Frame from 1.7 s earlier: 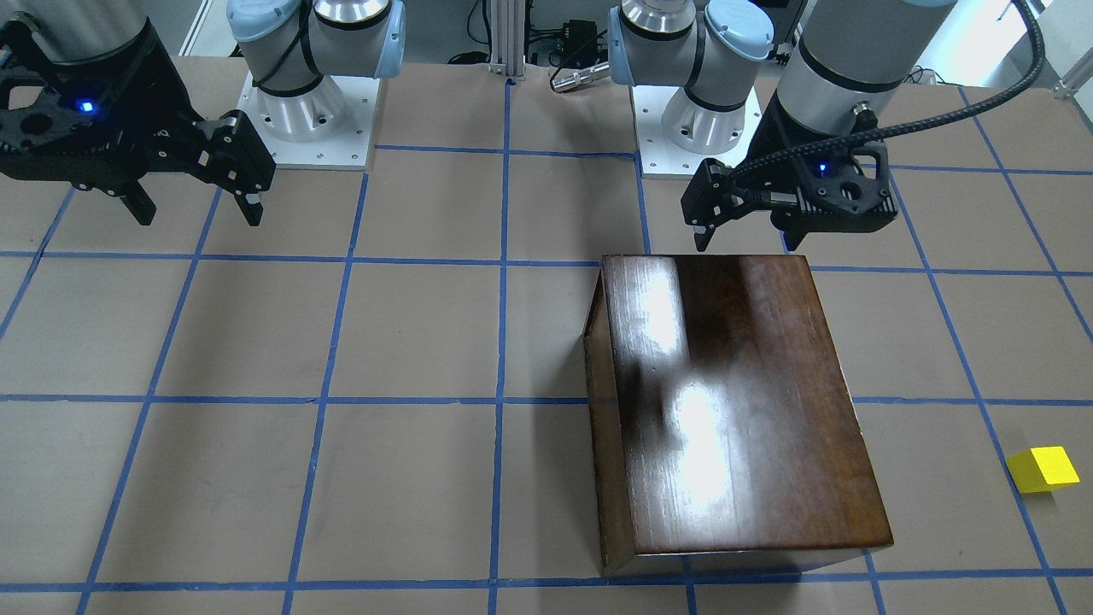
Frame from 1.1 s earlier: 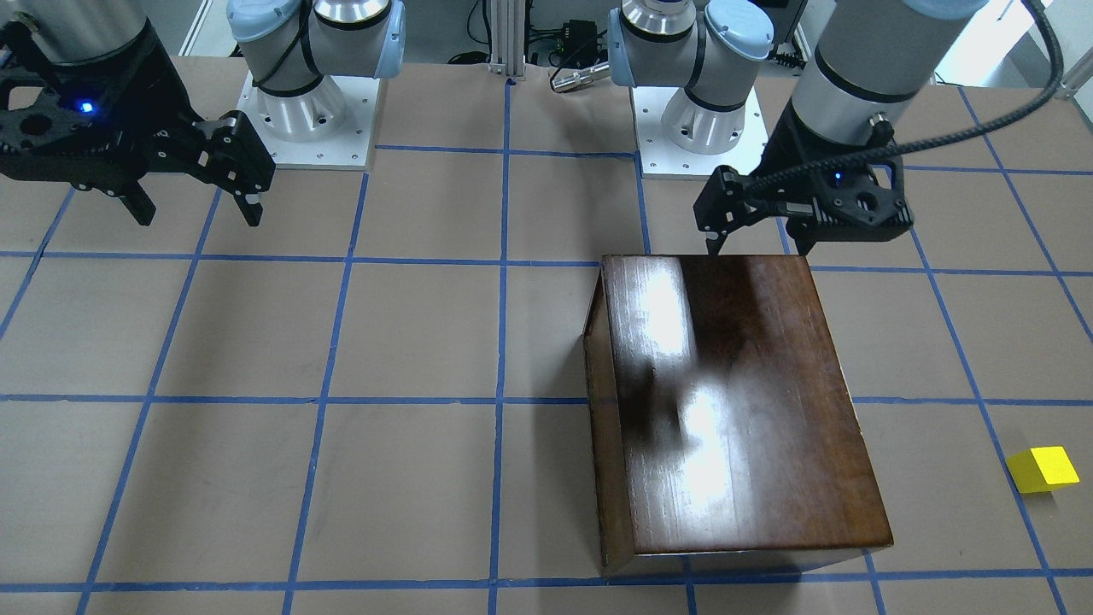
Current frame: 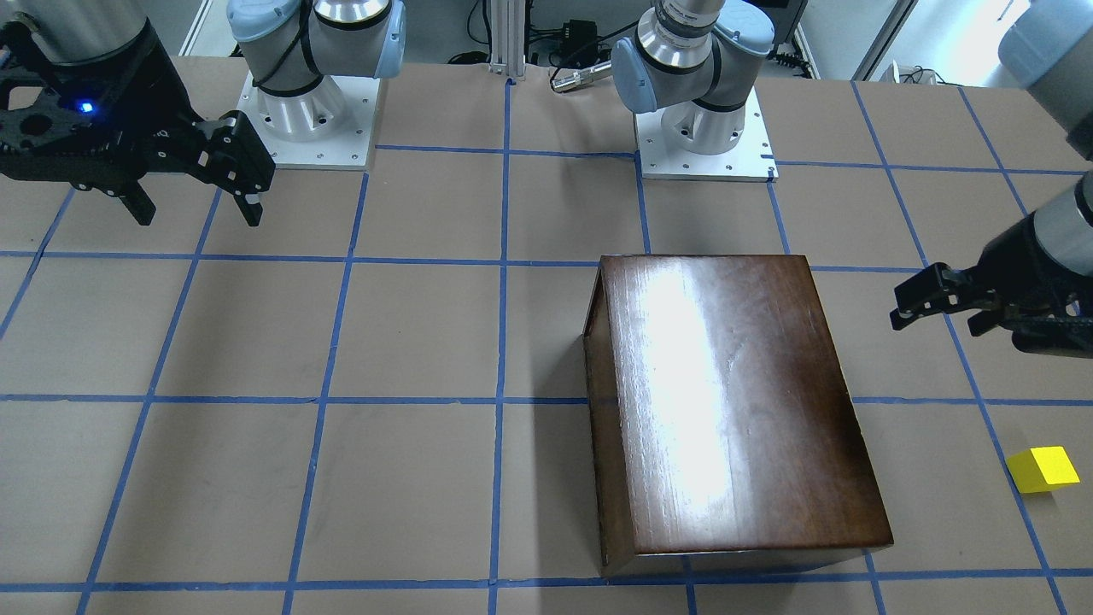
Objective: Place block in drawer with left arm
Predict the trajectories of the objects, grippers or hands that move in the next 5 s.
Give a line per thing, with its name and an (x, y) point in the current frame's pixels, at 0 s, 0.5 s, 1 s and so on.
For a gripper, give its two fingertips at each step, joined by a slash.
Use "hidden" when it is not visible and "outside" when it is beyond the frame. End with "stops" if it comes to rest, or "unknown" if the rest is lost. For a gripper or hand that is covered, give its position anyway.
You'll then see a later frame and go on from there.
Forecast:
wooden drawer with pale interior: hidden hidden hidden hidden hidden (749, 403) (759, 403) (777, 403) (795, 403) (813, 402) (831, 402)
robot's left gripper: (960, 326)/(887, 321) (970, 357)/(904, 350) (920, 390)/(866, 382) (896, 403)/(847, 396) (885, 407)/(837, 401) (886, 409)/(837, 403) (903, 413)/(852, 407) (917, 412)/(863, 407) (939, 407)/(887, 404) (959, 399)/(910, 399) (974, 394)/(926, 395)

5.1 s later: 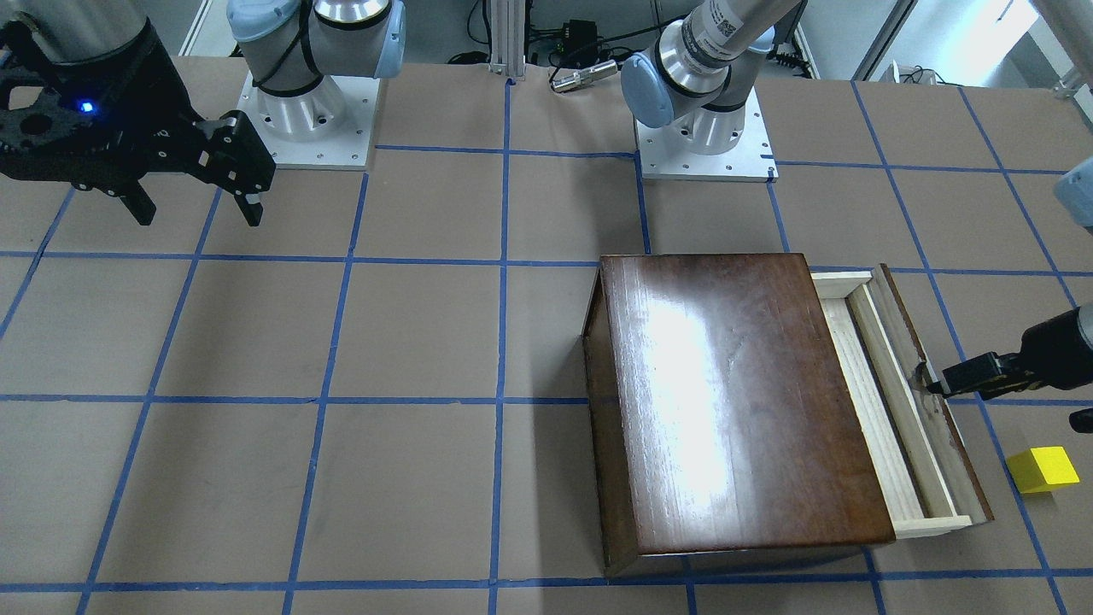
robot's left gripper: (976, 394)/(929, 395) (979, 393)/(932, 395) (981, 392)/(934, 394) (988, 388)/(942, 391) (1030, 383)/(978, 376) (1067, 387)/(1006, 363) outside/(1045, 369) outside/(1062, 385) outside/(1065, 404) (1086, 487)/(1050, 425) (1073, 500)/(1038, 438)

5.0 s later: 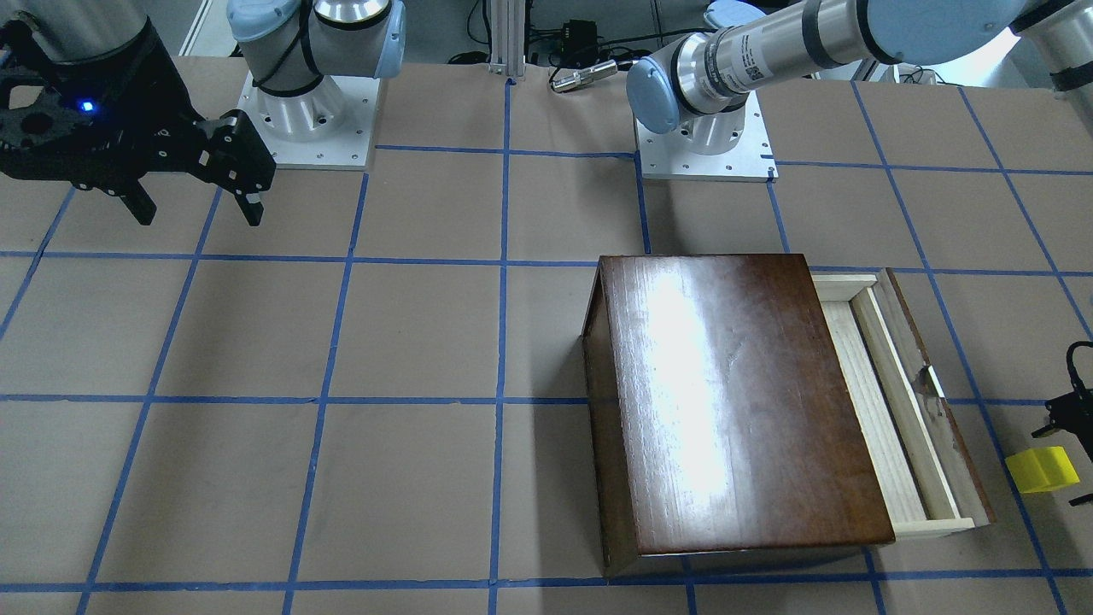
yellow block: (1042, 470) (1042, 470) (1042, 470) (1040, 469) (1040, 467) (1050, 463) (1063, 452) (1036, 427) (963, 392) (910, 377) (887, 382)
robot's left gripper: (1074, 500)/(1039, 438) (1068, 496)/(1035, 435) (1052, 496)/(1021, 437) (1045, 495)/(1016, 441) (1039, 493)/(1016, 448) (1042, 488)/(1024, 453) (1068, 474)/(1048, 438) (1059, 440)/(1039, 400) (966, 411)/(951, 369) (902, 401)/(891, 361) (884, 410)/(873, 371)

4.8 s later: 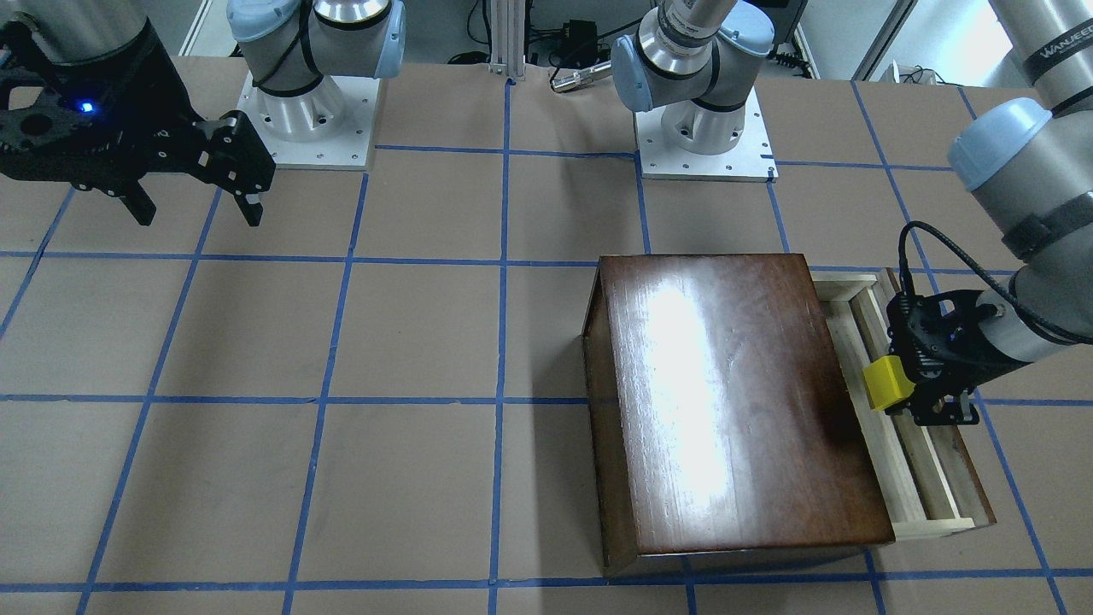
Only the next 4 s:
yellow block: (890, 381) (883, 383) (877, 386) (871, 388) stops
robot's left gripper: (889, 408)/(877, 369) (877, 409)/(867, 370) (864, 413)/(852, 373) (883, 422)/(860, 355) (929, 393)/(882, 324) (850, 339)/(785, 279) (801, 294)/(720, 260) (790, 259)/(704, 248) (777, 281)/(692, 270)

